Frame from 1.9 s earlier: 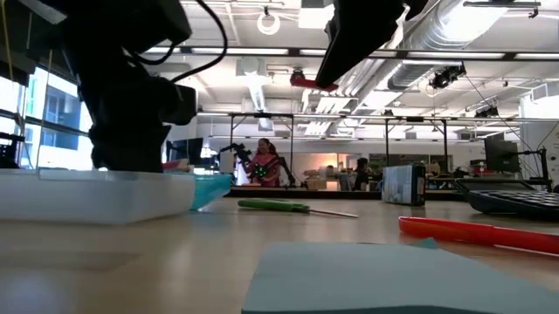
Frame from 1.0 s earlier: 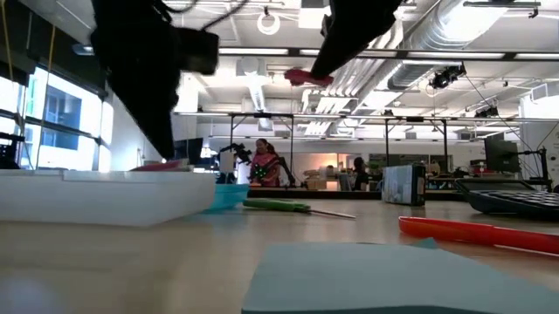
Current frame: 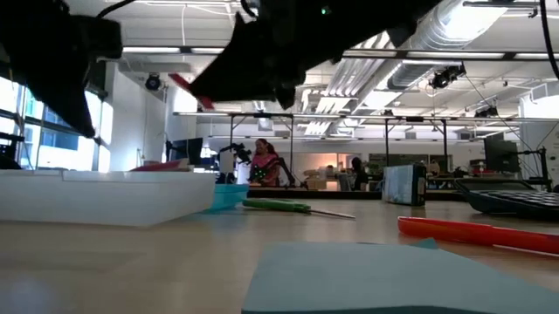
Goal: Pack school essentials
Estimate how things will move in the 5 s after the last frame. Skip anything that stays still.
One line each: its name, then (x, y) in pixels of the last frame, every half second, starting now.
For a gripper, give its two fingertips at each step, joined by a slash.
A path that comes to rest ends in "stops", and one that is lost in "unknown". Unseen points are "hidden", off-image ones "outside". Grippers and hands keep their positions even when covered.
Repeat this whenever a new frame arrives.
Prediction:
pink eraser: (191, 92) (174, 132) (163, 156) hidden hidden hidden hidden hidden hidden hidden hidden
robot's left gripper: (97, 139)/(99, 138) (31, 153)/(34, 155) (20, 166)/(22, 171) (20, 170)/(22, 175) (23, 166)/(23, 171) (76, 135)/(76, 137) (114, 91)/(117, 92) (121, 77)/(118, 74) stops
robot's right gripper: (190, 88)/(195, 94) (161, 142)/(167, 145) (164, 157)/(177, 164) (194, 114)/(208, 123) (253, 103)/(263, 104) (272, 128)/(284, 135) (286, 142)/(303, 150) (271, 115)/(286, 122) (280, 122)/(296, 128) (272, 164)/(291, 169) (267, 189)/(287, 192)

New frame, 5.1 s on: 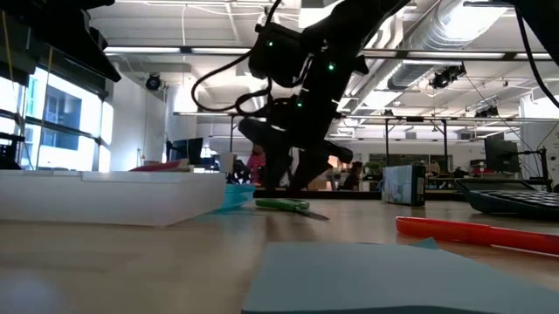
green-handled scissors: (288, 207) (293, 207) (312, 208) (327, 207) (328, 202) (319, 190) (275, 148) (221, 89) (184, 52) (174, 62) (173, 87)
robot's left gripper: (118, 77)/(114, 75) (118, 77)/(114, 75) (118, 77)/(114, 75) (117, 78)/(114, 75) (83, 102)/(80, 100) (69, 109)/(68, 106) (67, 110)/(66, 108) (49, 145)/(46, 142) (41, 162)/(39, 162) (48, 169)/(48, 170) (52, 183)/(52, 183)
robot's right gripper: (268, 192)/(288, 195) (278, 204)/(297, 205) (299, 210)/(310, 210) (303, 210)/(309, 210) (304, 208)/(309, 208) (297, 193)/(303, 193) (263, 147)/(268, 149) (203, 85)/(208, 91) (174, 36)/(179, 44) (169, 43)/(174, 50) (163, 64)/(168, 70)

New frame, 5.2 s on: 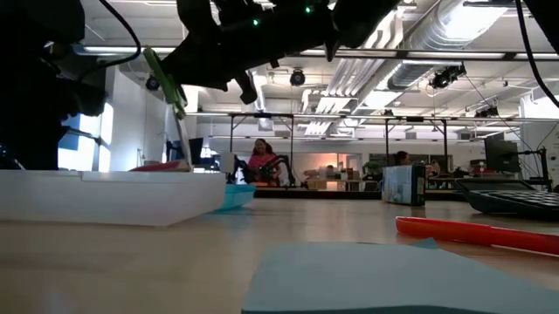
translucent white pencil box: (93, 198) (128, 199) (166, 200) (203, 201) (204, 201) (210, 201) stops
blue plastic lid: (226, 197) (252, 198) hidden hidden hidden hidden hidden hidden hidden hidden hidden
green-handled scissors: (172, 98) (174, 110) (184, 125) (192, 129) (194, 119) (203, 118) (210, 143) (205, 163) hidden hidden hidden
robot's left gripper: (57, 189)/(57, 189) (87, 197)/(87, 197) (107, 184)/(107, 184) (126, 172)/(126, 172) (145, 170)/(145, 170) (147, 172)/(147, 172) (141, 174)/(141, 174) (140, 175)/(140, 175) (143, 171)/(143, 171) (161, 140)/(161, 140) (195, 101)/(195, 101)
robot's right gripper: (159, 68)/(165, 73) (156, 81)/(162, 86) (154, 97)/(160, 101) (156, 105)/(161, 107) (159, 100)/(164, 102) (165, 77)/(170, 80) (177, 113)/(181, 115) (176, 114)/(187, 120) (235, 85)/(245, 90) (305, 67)/(313, 71) (377, 81)/(386, 85)

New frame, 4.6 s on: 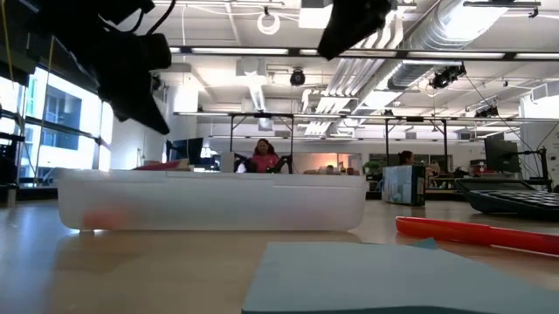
red pen: (483, 235) (483, 235) (483, 235) (483, 235) (483, 235) (483, 235) (483, 235) (498, 232) (367, 86) (267, 105) (268, 147)
robot's left gripper: (168, 131)/(168, 131) (199, 96)/(199, 96) (201, 93)/(202, 91) (195, 102)/(197, 95) (190, 103)/(189, 93) (188, 100)/(186, 89) (189, 101)/(190, 92) (187, 102)/(187, 93) (183, 107)/(181, 98) (172, 118)/(168, 112) (173, 118)/(169, 112)
robot's right gripper: (319, 55)/(326, 59) (386, 96)/(395, 102) (352, 28)/(361, 49) (368, 47)/(379, 68) (422, 125)/(439, 137) (430, 204)/(452, 202) (466, 256)/(481, 248) (489, 239)/(492, 238) (321, 83)/(324, 84) (240, 95)/(242, 97) (236, 142)/(240, 145)

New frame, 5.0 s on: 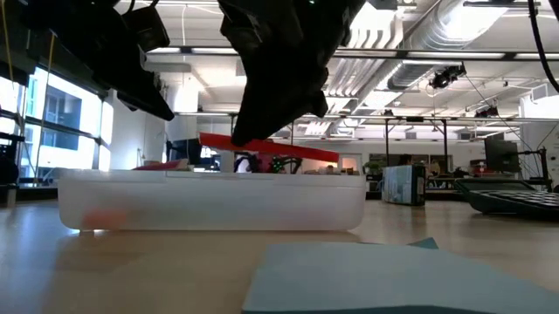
red pen: (268, 147) (255, 180) (243, 212) (238, 220) stops
robot's left gripper: (173, 118)/(169, 112) (173, 118)/(169, 112) (172, 118)/(169, 112) (172, 118)/(169, 112) (172, 118)/(170, 111) (186, 101)/(184, 91) (203, 71)/(200, 57) outside outside outside (288, 9)/outside
robot's right gripper: (236, 142)/(240, 145) (237, 142)/(241, 144) (226, 132)/(239, 143) (287, 81)/(294, 84) (349, 91)/(352, 92) (380, 59)/(380, 66) (421, 58)/(418, 66) (436, 82)/(432, 89) (440, 89)/(435, 95) stops

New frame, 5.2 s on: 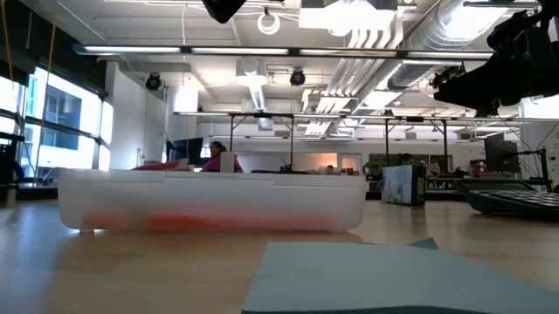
robot's left gripper: (295, 10)/outside (280, 16)/outside (216, 15)/outside (254, 50)/outside (319, 111)/(335, 69) (341, 165)/(378, 155) (365, 128)/(425, 94) (375, 200)/(443, 260) (363, 236)/outside (355, 289)/outside (355, 295)/outside

